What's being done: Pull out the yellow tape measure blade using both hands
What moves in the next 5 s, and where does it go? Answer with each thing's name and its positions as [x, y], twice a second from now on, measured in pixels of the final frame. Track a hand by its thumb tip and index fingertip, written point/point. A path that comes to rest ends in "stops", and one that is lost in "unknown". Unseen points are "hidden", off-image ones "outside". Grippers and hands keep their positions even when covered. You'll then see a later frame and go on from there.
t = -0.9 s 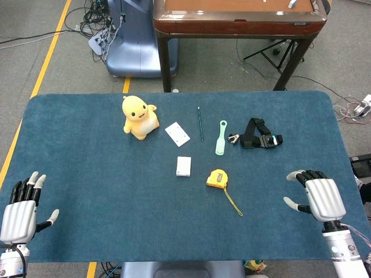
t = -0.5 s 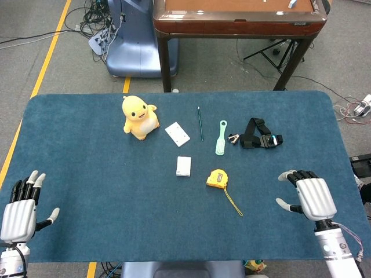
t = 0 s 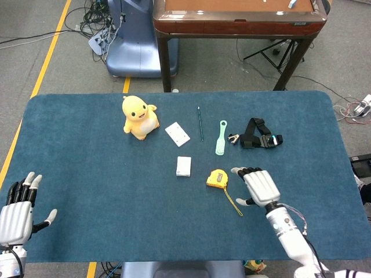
yellow tape measure: [217, 179] [217, 179] [217, 179] [215, 179] [205, 177] [182, 174] [166, 175] [159, 177] [155, 178] stops
left robot hand: [55, 210]/[41, 175] [52, 211]/[37, 177] [52, 211]/[37, 177] [53, 210]/[39, 175] [68, 201]/[54, 165] [109, 186]/[98, 150] [133, 184]/[123, 149] [141, 184]/[131, 150] [144, 184]/[134, 150] [143, 182]/[131, 148] [139, 178]/[128, 149]
right robot hand: [237, 200]/[232, 170] [221, 191]/[216, 164] [219, 189]/[213, 163] [214, 188]/[210, 165] [204, 186]/[200, 164] [182, 184]/[177, 160] [165, 186]/[161, 162] [158, 187]/[155, 163] [154, 188]/[151, 163] stops

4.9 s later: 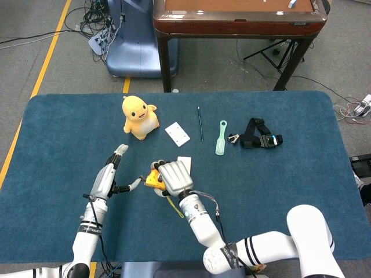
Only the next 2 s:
yellow tape measure: [156, 180] [158, 179] [158, 178] [160, 177] [169, 178]
left robot hand: [140, 179]/[127, 147] [136, 175]/[132, 159] [132, 174]/[131, 168] [129, 173]/[129, 171] [119, 170]/[119, 167]
right robot hand: [155, 190]/[152, 166] [156, 189]/[154, 165] [157, 189]/[154, 165] [158, 188]/[156, 164] [167, 188]/[164, 164]

